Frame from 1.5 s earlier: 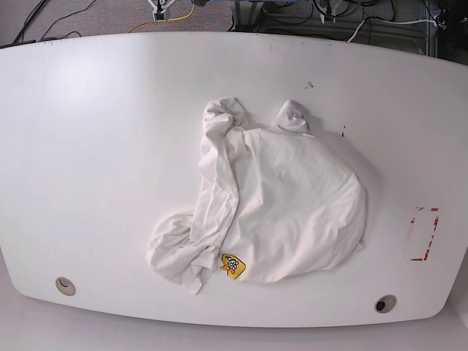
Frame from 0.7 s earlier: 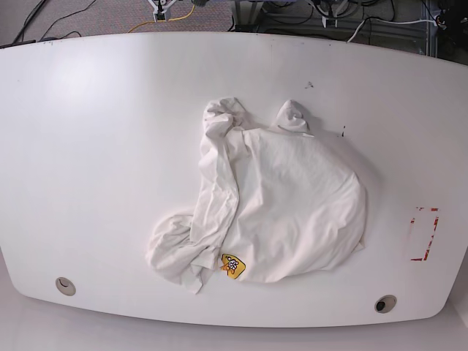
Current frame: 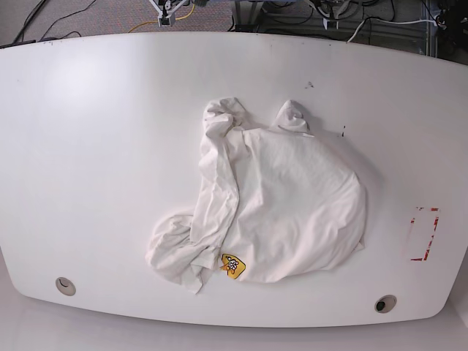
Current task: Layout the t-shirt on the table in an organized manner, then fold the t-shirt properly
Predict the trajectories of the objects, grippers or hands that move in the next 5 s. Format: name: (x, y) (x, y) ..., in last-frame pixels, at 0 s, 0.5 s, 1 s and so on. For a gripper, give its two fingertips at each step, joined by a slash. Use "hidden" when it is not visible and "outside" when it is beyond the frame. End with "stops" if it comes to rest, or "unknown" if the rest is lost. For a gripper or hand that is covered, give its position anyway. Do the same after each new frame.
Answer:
robot's left gripper: (325, 4)/(319, 5) (326, 1)/(320, 1) outside outside outside outside (371, 11)/(363, 10) (384, 25)/(375, 25) (391, 59)/(381, 59) (400, 90)/(374, 92) (401, 94)/(374, 95)
robot's right gripper: (187, 5)/(182, 4) (186, 5)/(182, 4) outside outside outside outside outside (146, 37)/(140, 38) (162, 80)/(152, 82) (193, 110)/(170, 115) (213, 113)/(191, 120)

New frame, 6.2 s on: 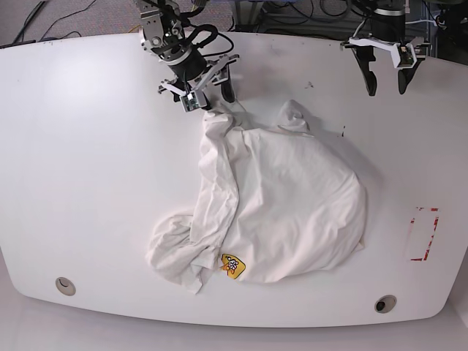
robot's left gripper: (401, 93)/(375, 95) (401, 93)/(375, 94) (403, 95)/(377, 96) (403, 95)/(377, 96) (404, 97)/(378, 97) (404, 97)/(378, 97) (404, 97)/(378, 97) (404, 97)/(378, 97) (404, 97)/(378, 97) (413, 120)/(386, 119) (419, 157)/(392, 158)
robot's right gripper: (230, 102)/(210, 108) (230, 108)/(211, 114) (231, 117)/(211, 123) (221, 119)/(219, 120) (229, 111)/(216, 115) (230, 108)/(215, 112) (222, 114)/(220, 114) (223, 106)/(222, 107) (214, 92)/(213, 93) (203, 107)/(202, 108) (174, 154)/(173, 155)

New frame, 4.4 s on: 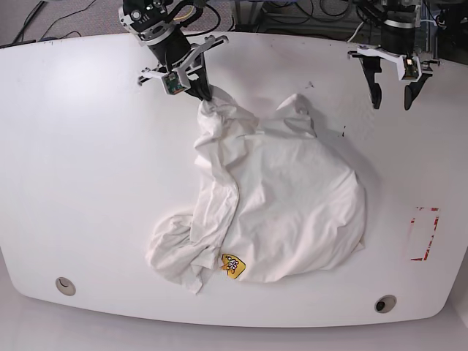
white t-shirt: (263, 200) (263, 203) (261, 206) (252, 211) (235, 217) (220, 220) (221, 218) stops
robot's left gripper: (408, 111)/(381, 110) (417, 153)/(390, 153) (419, 182)/(394, 185) (424, 190)/(404, 199) (422, 185)/(403, 194) (384, 194)/(365, 199) (350, 193)/(331, 197) (342, 196)/(324, 200) (340, 195)/(326, 198) (332, 195)/(320, 198) (326, 194)/(322, 195)
robot's right gripper: (210, 100)/(209, 101) (179, 144)/(178, 144) (164, 183)/(163, 183) (128, 216)/(127, 216) (102, 257)/(101, 257) (87, 291)/(86, 291) (104, 293)/(103, 293) (103, 288)/(102, 288) stops

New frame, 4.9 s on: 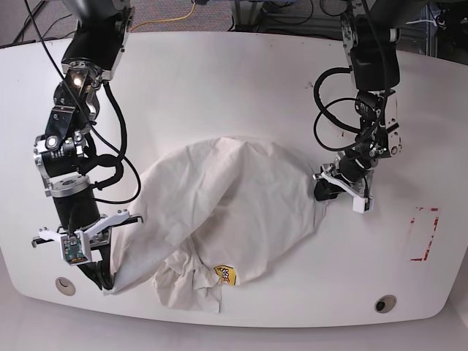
white t-shirt: (219, 216) (219, 216) (219, 215) (223, 222) (236, 236) (279, 270) (316, 299) (329, 307) (312, 304) (285, 279) (265, 233)
robot's left gripper: (327, 194)/(321, 195) (326, 193)/(320, 195) (324, 191)/(324, 191) (343, 202)/(343, 202) (373, 248)/(373, 248) (438, 312)/(438, 312) outside outside outside outside (429, 265)/(428, 265)
robot's right gripper: (104, 288)/(102, 288) (104, 287)/(103, 287) (104, 286)/(103, 287) (89, 284)/(88, 284) (81, 296)/(79, 296) (61, 331)/(59, 330) outside outside outside (38, 344)/(37, 344) (64, 243)/(63, 243)

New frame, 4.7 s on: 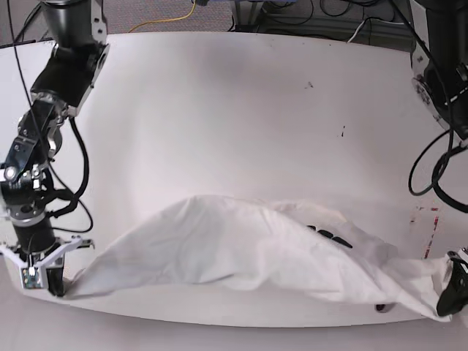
white t-shirt: (266, 252) (265, 221) (263, 190) (267, 175) (271, 160) (272, 153) (275, 137) (274, 133) stops
robot's left gripper: (446, 323)/(446, 322) (428, 238)/(428, 238) (445, 176)/(445, 176) (457, 129)/(457, 129) (454, 109)/(454, 109) (453, 99)/(452, 99) (454, 89)/(453, 89) stops
robot's right gripper: (56, 300)/(55, 300) (68, 216)/(67, 216) (67, 176)/(66, 176) (75, 140)/(74, 141) (82, 118)/(81, 118) (82, 107)/(81, 107) (74, 97)/(68, 98) (85, 108)/(54, 109) (121, 187)/(89, 193) (174, 223)/(144, 232) (198, 238)/(171, 242)

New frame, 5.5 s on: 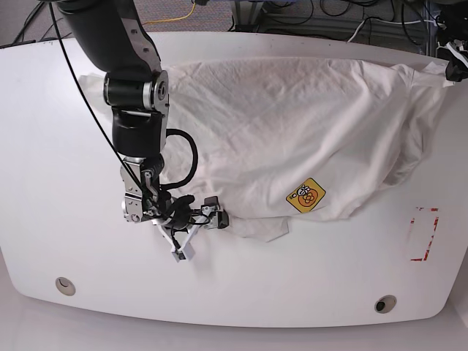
robot's left gripper: (451, 84)/(450, 84) (450, 84)/(450, 83) (450, 84)/(450, 83) (450, 84)/(450, 83) (450, 84)/(450, 83) (450, 84)/(450, 83) (450, 83)/(450, 83) (450, 84)/(450, 84) (443, 93)/(442, 93) (451, 100)/(431, 94) outside/(451, 117)
robot's right gripper: (226, 227)/(200, 231) (233, 221)/(208, 225) (237, 218)/(213, 221) (240, 227)/(217, 230) (235, 227)/(222, 229) (234, 228)/(224, 229) (230, 228)/(229, 228) (227, 228)/(227, 228) (224, 216)/(213, 218) (215, 220)/(186, 229) (221, 231)/(193, 236)

